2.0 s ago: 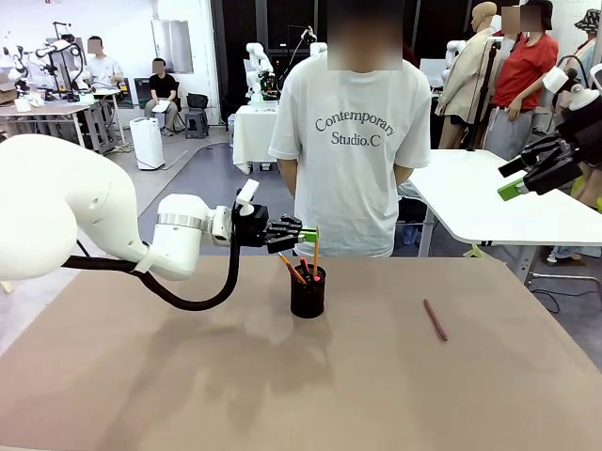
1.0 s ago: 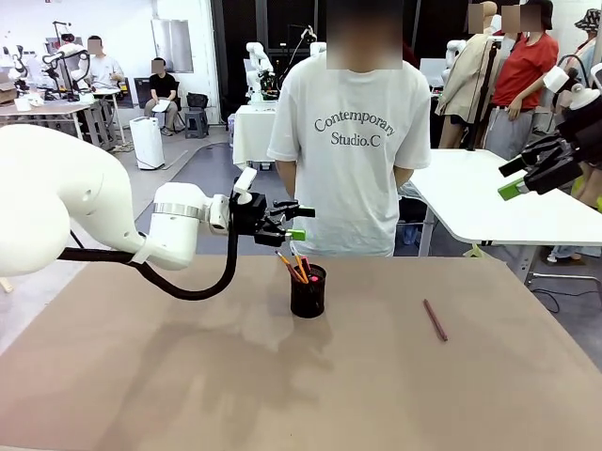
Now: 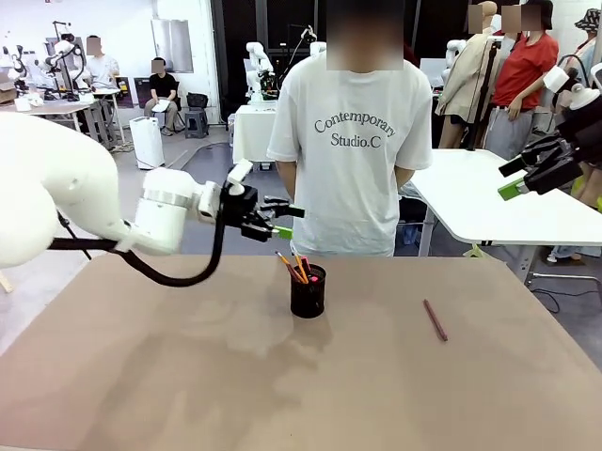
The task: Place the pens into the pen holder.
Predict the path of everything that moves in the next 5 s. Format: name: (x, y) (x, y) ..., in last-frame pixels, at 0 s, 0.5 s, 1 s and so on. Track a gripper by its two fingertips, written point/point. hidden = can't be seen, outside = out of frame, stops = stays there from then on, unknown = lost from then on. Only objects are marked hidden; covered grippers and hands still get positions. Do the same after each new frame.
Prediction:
robot's left gripper: (293, 235)/(304, 214) (241, 218)/(254, 201) (204, 190)/(215, 178) (191, 179)/(201, 167) stops
robot's right gripper: (501, 175)/(501, 195) (501, 175)/(501, 195) (501, 175)/(501, 195) (501, 175)/(501, 195) (501, 175)/(501, 195) (501, 175)/(501, 195) (501, 175)/(501, 195) (501, 175)/(501, 195) (500, 183)/(498, 202) (474, 223)/(452, 237) (480, 243)/(450, 254)

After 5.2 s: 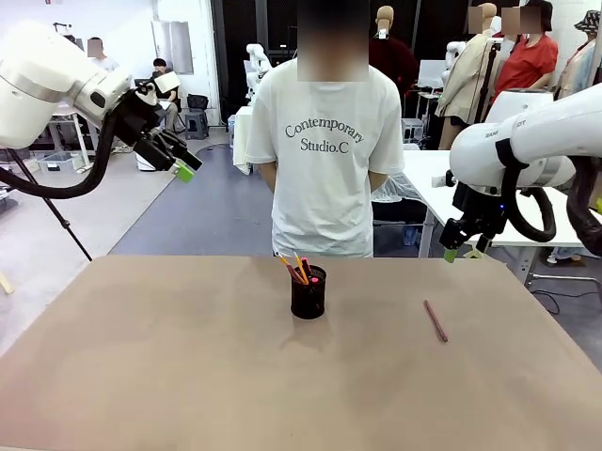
robot's right gripper: (480, 250)/(449, 259) (478, 245)/(448, 254) (463, 272)/(427, 274) (456, 293)/(419, 294) (453, 307)/(415, 306) (453, 308)/(415, 306) (450, 308)/(413, 306) (446, 311)/(416, 310) (436, 310)/(424, 309) (432, 310)/(428, 309) (432, 306)/(428, 306)

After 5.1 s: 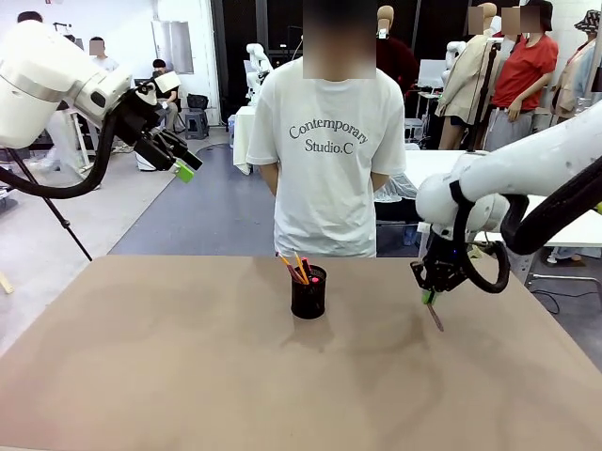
dark red pencil: (434, 313) (418, 266) (413, 234) (420, 231) (421, 232) (416, 224) (400, 201) (377, 180) (362, 185) (360, 191) (346, 210)
robot's right gripper: (429, 300)/(425, 299) (408, 244)/(405, 243) (408, 213)/(406, 212) (414, 215)/(413, 216) (415, 216)/(414, 216) (415, 216)/(414, 216) (396, 177)/(395, 178) (376, 161)/(376, 162) (362, 168)/(363, 170) (362, 169)/(363, 170) (342, 199)/(342, 201)

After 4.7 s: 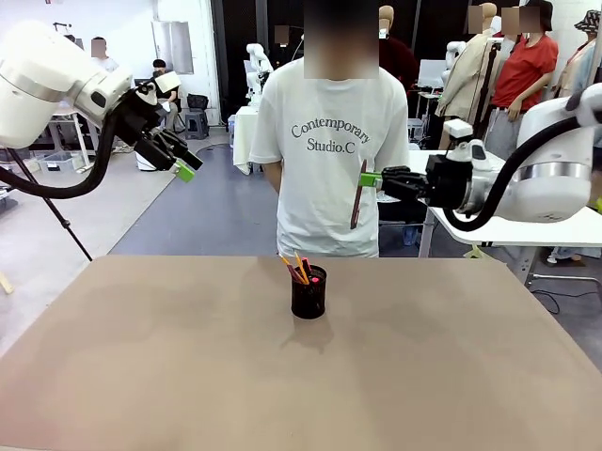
dark red pencil: (358, 195) (337, 221) (316, 247) (317, 251) (317, 256) (305, 279) stops
robot's right gripper: (356, 180)/(357, 182) (334, 207)/(334, 209) (314, 228)/(314, 230) (313, 236)/(313, 238) (313, 235)/(313, 238) (316, 231)/(316, 244) (321, 224)/(321, 242) (321, 227)/(321, 245) (332, 220)/(337, 238) (365, 197)/(377, 215) (397, 174)/(409, 194)

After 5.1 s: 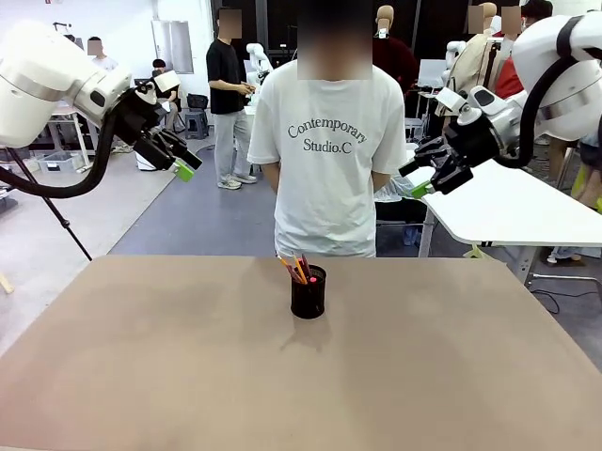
robot's right gripper: (400, 174)/(412, 194) (422, 160)/(431, 179) (436, 150)/(447, 165) (441, 146)/(452, 160) stops

